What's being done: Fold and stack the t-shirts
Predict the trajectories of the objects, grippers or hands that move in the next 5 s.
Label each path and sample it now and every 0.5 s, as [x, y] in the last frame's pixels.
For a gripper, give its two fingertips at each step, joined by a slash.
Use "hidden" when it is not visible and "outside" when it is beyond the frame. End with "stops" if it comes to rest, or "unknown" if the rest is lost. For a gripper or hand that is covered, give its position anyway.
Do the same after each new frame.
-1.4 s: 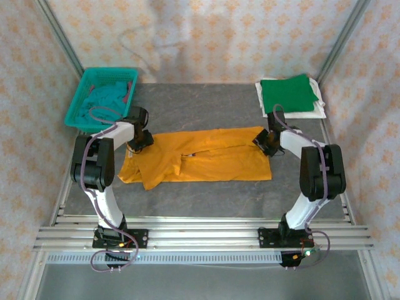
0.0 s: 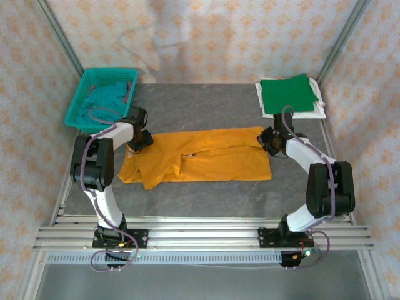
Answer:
orange t-shirt: [195, 157] [195, 157] [195, 157] [195, 157] [195, 157] [195, 157] [195, 157] [195, 157] [199, 157] [209, 155] [204, 160]
robot's left gripper: [141, 146]/[148, 143] [141, 146]/[148, 143] [141, 146]/[148, 144] [142, 146]/[148, 144] [142, 147]/[148, 144] [142, 147]/[148, 144] [142, 147]/[148, 144] [141, 147]/[148, 144] [147, 146]/[154, 143] [170, 112]/[177, 110] [176, 102]/[184, 100]
robot's right gripper: [260, 141]/[261, 142] [236, 140]/[240, 144] [228, 138]/[232, 144] [225, 143]/[229, 148] [226, 141]/[230, 146] [229, 142]/[229, 142] [232, 145]/[233, 145] [239, 141]/[241, 144] [254, 144]/[254, 144] [248, 171]/[248, 171] [234, 153]/[236, 154]

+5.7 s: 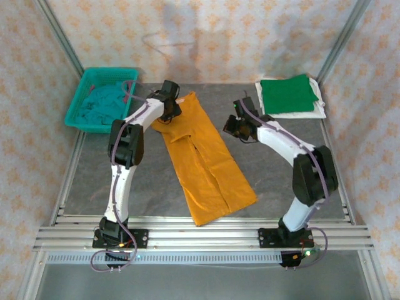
orange t-shirt: [202, 163] [206, 150] [206, 150] [206, 149] [206, 144] stops
robot's left gripper: [168, 116]/[175, 113] [191, 97]/[197, 93] [176, 90]/[183, 87] [179, 112]/[185, 110] [190, 101]/[195, 99] [179, 91]/[187, 87] [152, 117]/[163, 115] [160, 171]/[171, 169] [169, 190]/[179, 189] [172, 191]/[182, 190] [178, 193]/[187, 192]
robot's right gripper: [229, 129]/[229, 129] [242, 131]/[242, 131] [236, 122]/[236, 122] [223, 130]/[223, 130] [224, 128]/[224, 128] [222, 126]/[223, 126] [239, 145]/[245, 148] [239, 164]/[247, 168] [237, 168]/[245, 172] stops

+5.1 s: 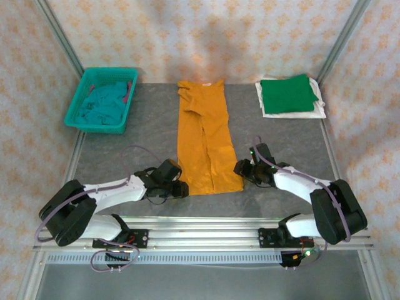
orange t-shirt: [207, 141] [206, 141] [205, 144] [203, 148] [202, 149] [202, 140] [202, 130] [202, 124] [202, 123] [202, 123] [203, 128]
robot's left gripper: [179, 193]/[186, 192] [181, 191]/[181, 191] [177, 190]/[177, 190] [176, 189]/[176, 189] [171, 201]/[171, 201] [172, 154]/[172, 154] [176, 128]/[176, 128] [178, 120]/[178, 120] [160, 105]/[173, 104] [175, 145]/[183, 145] [170, 158]/[177, 157]
robot's right gripper: [237, 169]/[244, 174] [233, 175]/[241, 179] [229, 182]/[236, 186] [231, 187]/[231, 187] [228, 195]/[228, 195] [226, 152]/[226, 152] [228, 132]/[228, 132] [225, 120]/[225, 120] [230, 109]/[236, 113] [220, 144]/[221, 145] [221, 157]/[221, 157]

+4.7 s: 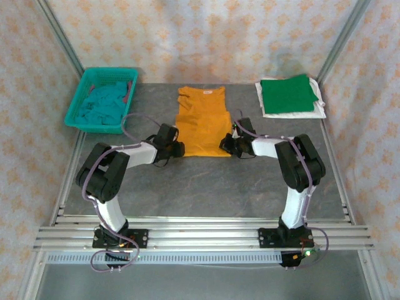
orange t-shirt: [202, 123] [203, 131] [204, 134] [205, 134] [205, 134] [204, 136] [202, 139] [200, 142] [198, 141] [195, 137] [193, 134]
robot's left gripper: [174, 150]/[181, 149] [167, 160]/[175, 159] [171, 165]/[177, 164] [176, 166]/[182, 165] [176, 166]/[178, 166] [176, 166]/[176, 166] [171, 168]/[171, 168] [168, 172]/[168, 172] [171, 123]/[171, 123] [170, 120]/[170, 120] [159, 143]/[159, 143]
robot's right gripper: [221, 147]/[221, 147] [224, 157]/[228, 159] [229, 157]/[234, 161] [231, 160]/[237, 163] [232, 159]/[239, 164] [226, 163]/[229, 166] [230, 166]/[230, 166] [234, 168]/[234, 168] [233, 124]/[233, 124] [228, 112]/[228, 112] [226, 138]/[226, 138]

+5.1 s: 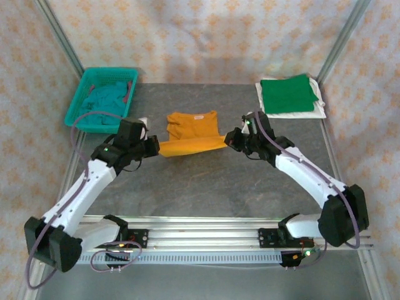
orange t-shirt: [193, 134] [194, 133] [195, 133] [196, 135] [198, 140] [199, 142] [200, 140] [200, 141] [203, 139] [209, 133] [221, 123]
robot's left gripper: [157, 145]/[157, 145] [159, 119]/[159, 119] [149, 109]/[161, 107] [168, 135]/[179, 134] [160, 144]/[171, 143] [169, 126]/[179, 125] [162, 117]/[173, 115] [167, 146]/[177, 145] [167, 151]/[176, 150] [165, 149]/[175, 148] [164, 124]/[180, 122]
robot's right gripper: [226, 140]/[226, 140] [225, 118]/[225, 118] [215, 92]/[222, 98] [212, 131]/[212, 131] [213, 145]/[213, 145] [210, 121]/[210, 121] [217, 121]/[220, 125] [225, 134]/[235, 141] [217, 140]/[226, 145] [214, 140]/[214, 140] [239, 114]/[240, 114]

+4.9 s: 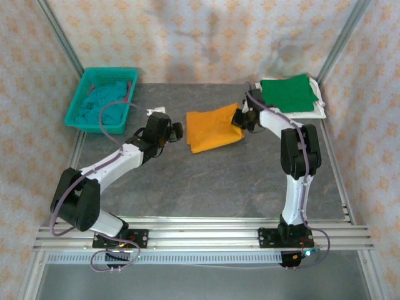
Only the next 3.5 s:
orange t-shirt: [214, 128] [246, 102] [264, 98] [278, 90] [282, 92] [282, 96] stops
robot's left gripper: [162, 130]/[178, 127] [176, 119]/[193, 119] [175, 128]/[192, 130] [173, 132]/[191, 133] [171, 132]/[189, 133] [148, 129]/[171, 128] [105, 148]/[128, 139] [109, 146]/[131, 140]
robot's right gripper: [233, 124]/[233, 124] [261, 92]/[262, 92] [280, 90]/[280, 90] [293, 80]/[293, 80] [302, 77]/[309, 79] [302, 75]/[322, 82] [296, 112]/[318, 124] [282, 143]/[303, 152]

